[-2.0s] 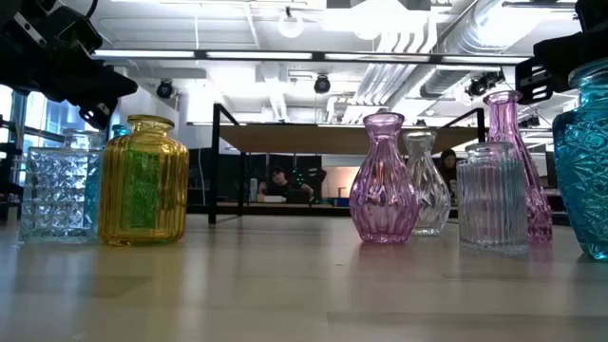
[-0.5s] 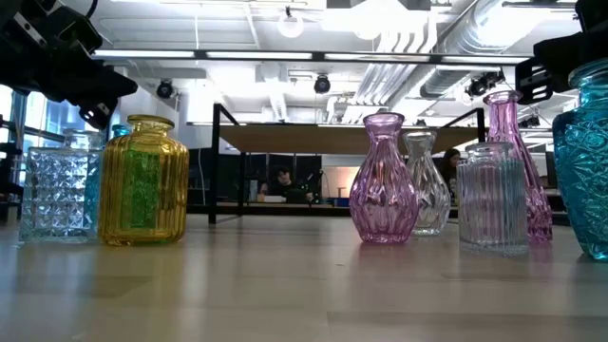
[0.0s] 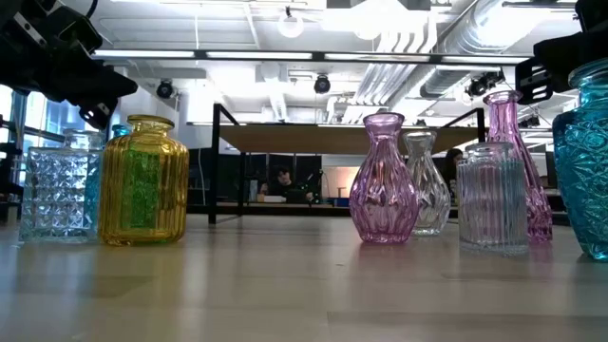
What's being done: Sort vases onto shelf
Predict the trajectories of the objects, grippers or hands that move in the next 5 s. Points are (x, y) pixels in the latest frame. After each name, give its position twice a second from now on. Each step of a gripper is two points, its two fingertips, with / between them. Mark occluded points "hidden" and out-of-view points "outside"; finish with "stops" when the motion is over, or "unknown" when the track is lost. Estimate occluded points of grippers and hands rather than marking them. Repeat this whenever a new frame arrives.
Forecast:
robot's left gripper: (136, 89)/(135, 88) (136, 88)/(135, 88) (136, 89)/(135, 88) (136, 88)/(135, 88) (136, 88)/(135, 88) (136, 88)/(135, 88) (136, 88)/(135, 88) (136, 88)/(135, 88) (136, 88)/(135, 88) (143, 83)/(143, 82) (156, 51)/(156, 51)
robot's right gripper: (539, 50)/(539, 50) (539, 50)/(539, 50) (539, 50)/(539, 50) (539, 50)/(539, 50) (539, 50)/(539, 50) (539, 50)/(539, 50) (539, 50)/(539, 50) (539, 50)/(539, 50) (538, 26)/(538, 26) outside outside

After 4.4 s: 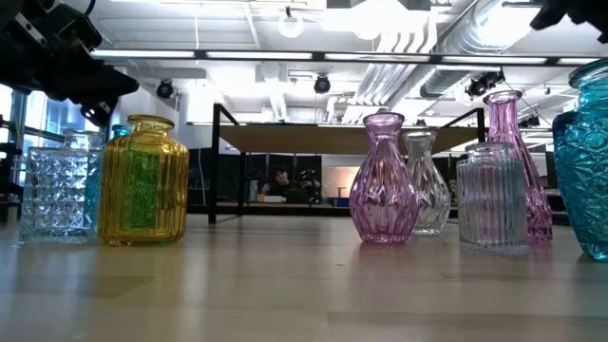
robot's left gripper: (139, 86)/(139, 86) (155, 62)/(155, 62) (148, 27)/(148, 27) (132, 29)/(132, 29) (143, 71)/(143, 71) (163, 82)/(164, 82) (146, 119)/(147, 119) (128, 130)/(128, 130) (133, 150)/(133, 150) (131, 153)/(126, 153) (133, 154)/(129, 154)
robot's right gripper: outside outside outside outside (326, 0)/(326, 0) (334, 19)/(334, 19) (343, 23)/(343, 23) (361, 16)/(361, 16) (365, 23)/(365, 23) (368, 26)/(368, 26) (368, 27)/(368, 27)

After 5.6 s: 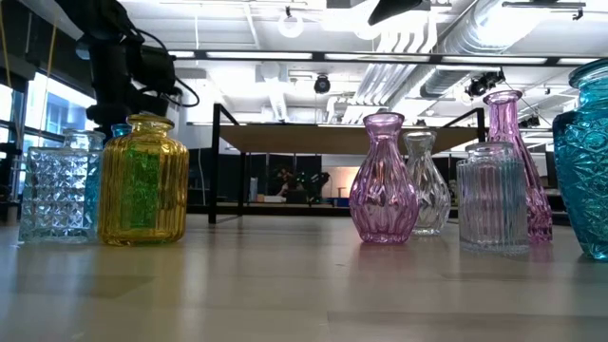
small blue glass jar: hidden hidden hidden hidden (156, 117) (224, 72) (263, 98) (266, 114) stops
robot's left gripper: (127, 168)/(124, 169) (126, 168)/(125, 168) (126, 168)/(126, 168) (130, 152)/(130, 152) (156, 90)/(156, 90) (222, 52)/(222, 52) (265, 77)/(265, 77) (263, 97)/(263, 97) (262, 97)/(263, 96) (262, 97)/(263, 96) (269, 70)/(270, 69)
robot's right gripper: (367, 26)/(367, 26) (367, 25)/(367, 25) (367, 24)/(367, 24) (367, 19)/(367, 19) (368, 20)/(368, 20) (363, 14)/(363, 14) outside outside stops

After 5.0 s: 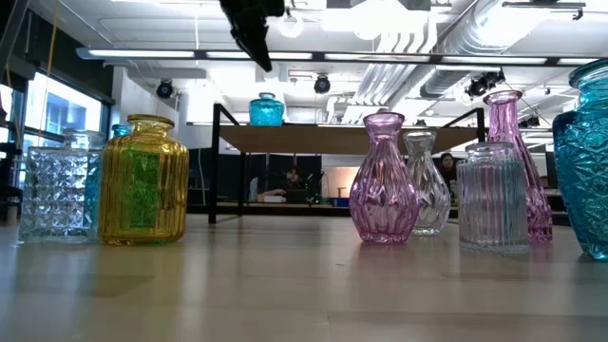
robot's left gripper: (269, 70)/(270, 69) (240, 34)/(240, 31) (184, 38)/(185, 34) (155, 63)/(155, 59) (170, 84)/(169, 79) (168, 78)/(167, 73) (166, 66)/(164, 61) stops
robot's right gripper: outside (431, 0)/(431, 0) (454, 47)/(454, 47) (491, 33)/(491, 33) (485, 56)/(485, 57) (489, 57)/(493, 64) (498, 84)/(499, 84) (508, 76)/(506, 78) (505, 33)/(507, 47) (511, 75)/(514, 93) (501, 93)/(503, 108)

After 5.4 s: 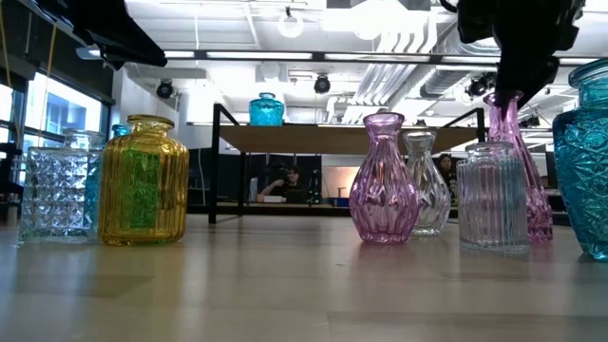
tall pink glass vase: (515, 170) (511, 171) (510, 171) (478, 136) (458, 106) (446, 80) (435, 55) (426, 64) (418, 82) (410, 100) (418, 100)
clear bulbous glass vase: (423, 184) (423, 184) (423, 184) (423, 184) (420, 184) (416, 184) (411, 184) stops
robot's right gripper: (499, 110)/(501, 121) (496, 115)/(497, 118) (494, 112)/(494, 113) (475, 65)/(475, 65) (462, 25)/(462, 25) (464, 8)/(464, 8) (442, 4)/(442, 4) (434, 3)/(434, 3) (421, 40)/(421, 40) (411, 66)/(411, 66) (414, 60)/(415, 63)

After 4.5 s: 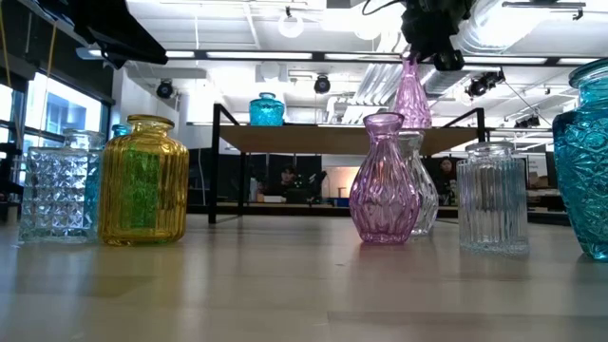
robot's left gripper: (168, 61)/(166, 56) (168, 61)/(166, 56) (168, 61)/(166, 56) (166, 65)/(163, 60) (167, 74)/(165, 69) (173, 63)/(171, 58) (173, 61)/(171, 56) stops
robot's right gripper: (411, 66)/(411, 66) (414, 60)/(415, 63) (412, 62)/(414, 65) (426, 6)/(428, 9) (440, 42)/(442, 45) (427, 81)/(427, 81) (424, 83)/(424, 83) (410, 101)/(410, 101) (410, 108)/(410, 108) (413, 115)/(413, 115) (415, 121)/(415, 121)

